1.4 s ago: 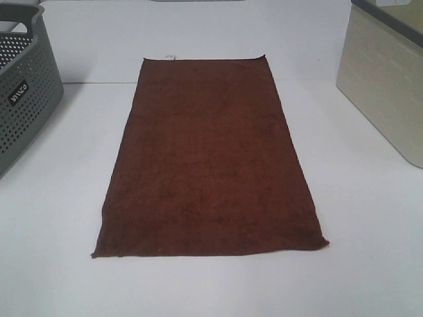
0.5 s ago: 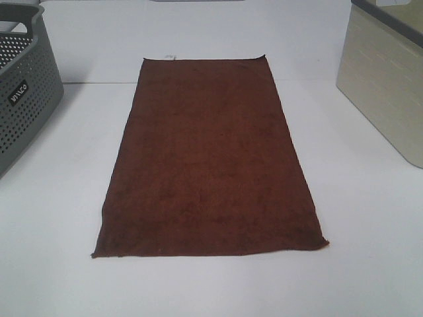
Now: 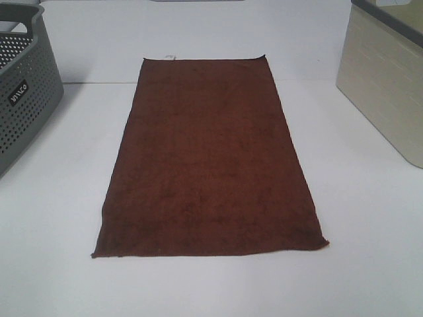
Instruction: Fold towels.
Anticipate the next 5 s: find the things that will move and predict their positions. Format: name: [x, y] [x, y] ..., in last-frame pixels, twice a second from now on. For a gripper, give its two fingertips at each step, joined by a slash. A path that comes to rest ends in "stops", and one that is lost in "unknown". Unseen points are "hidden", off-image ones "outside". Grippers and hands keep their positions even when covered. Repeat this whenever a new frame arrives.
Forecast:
left gripper: outside outside outside outside outside outside outside [41, 174]/[9, 204] [86, 200]/[56, 223] [124, 207]/[97, 226] [128, 212]/[118, 222]
right gripper: outside outside outside outside outside outside outside [376, 198]/[414, 224] [331, 206]/[371, 221] [305, 208]/[345, 219] [297, 216]/[311, 223]

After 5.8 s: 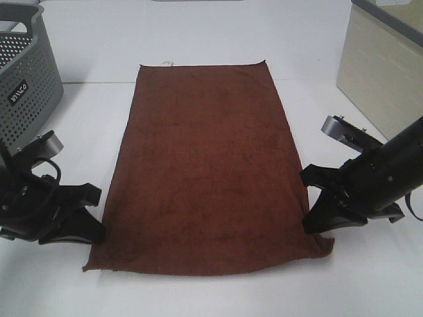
brown towel: [206, 176] [206, 174] [206, 172] [208, 146] [209, 129] [210, 118] [211, 120] [211, 124] stops
left gripper: [105, 232]/[102, 238] [96, 222]/[94, 228] [87, 211]/[85, 218] [110, 116]/[108, 122] [132, 81]/[130, 86] [144, 67]/[142, 71] [149, 73]/[144, 78] [158, 69]/[141, 76] [165, 64]/[133, 76] [157, 80]/[129, 100] [142, 108]/[109, 131]
right gripper: [303, 225]/[307, 229] [308, 209]/[312, 214] [313, 193]/[317, 198] [296, 109]/[299, 114] [285, 80]/[287, 84] [277, 67]/[279, 71] [273, 74]/[282, 77] [265, 75]/[289, 78] [267, 71]/[296, 74] [274, 81]/[305, 85] [272, 94]/[304, 101]

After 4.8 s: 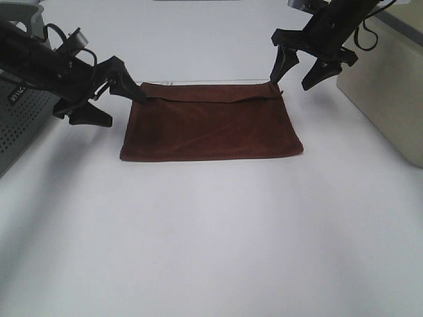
brown towel: [211, 124] [211, 124] [211, 124] [211, 124] [211, 124] [212, 124] [211, 124] [209, 125] [205, 136] [201, 137] [199, 133]
left gripper: [145, 98]/[112, 122] [140, 122]/[106, 144] [151, 129]/[116, 147] [151, 135]/[124, 150] [143, 146]/[138, 151] [141, 150]/[135, 155] [140, 150]/[134, 155] [134, 150]/[130, 154] [118, 160]/[113, 164] [110, 151]/[106, 155] [109, 135]/[105, 139]
right gripper: [272, 81]/[304, 87] [272, 112]/[303, 122] [271, 124]/[301, 137] [270, 129]/[296, 141] [271, 136]/[289, 142] [280, 131]/[308, 139] [276, 136]/[298, 143] [280, 144]/[283, 147] [290, 154]/[293, 158] [287, 143]/[291, 146] [282, 126]/[286, 129]

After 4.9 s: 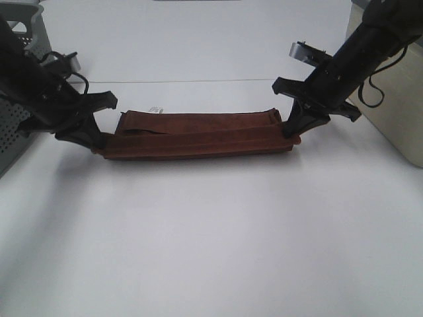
brown towel: [199, 135] [199, 129] [199, 130] [200, 131] [200, 131] [193, 131] [174, 124] [186, 123] [201, 124] [203, 125] [204, 127]
left gripper: [105, 142]/[101, 147] [118, 116]/[113, 120] [129, 115]/[101, 123] [137, 118]/[102, 131] [133, 127]/[120, 134] [121, 126]/[116, 130] [106, 91]/[102, 95] [162, 85]/[158, 88] [223, 84]/[208, 92] [207, 45]/[181, 56] [177, 17]/[145, 29]
right gripper: [284, 132]/[288, 135] [277, 111]/[281, 115] [267, 119]/[290, 126] [262, 123]/[295, 131] [261, 123]/[295, 132] [262, 123]/[296, 130] [262, 120]/[297, 128] [263, 122]/[298, 131] [263, 125]/[299, 135] [239, 88]/[270, 107] [204, 72]/[229, 99]

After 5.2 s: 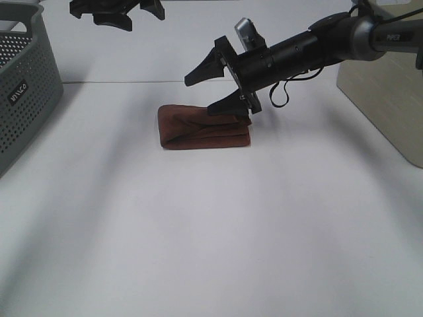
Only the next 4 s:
left gripper: [163, 17]/[131, 28] [161, 26]/[129, 35] [141, 25]/[104, 31] outside outside outside outside outside outside
right gripper: [186, 82]/[208, 111] [206, 97]/[230, 122] [242, 80]/[274, 95] [312, 65]/[338, 81] [398, 65]/[413, 82] outside outside outside outside

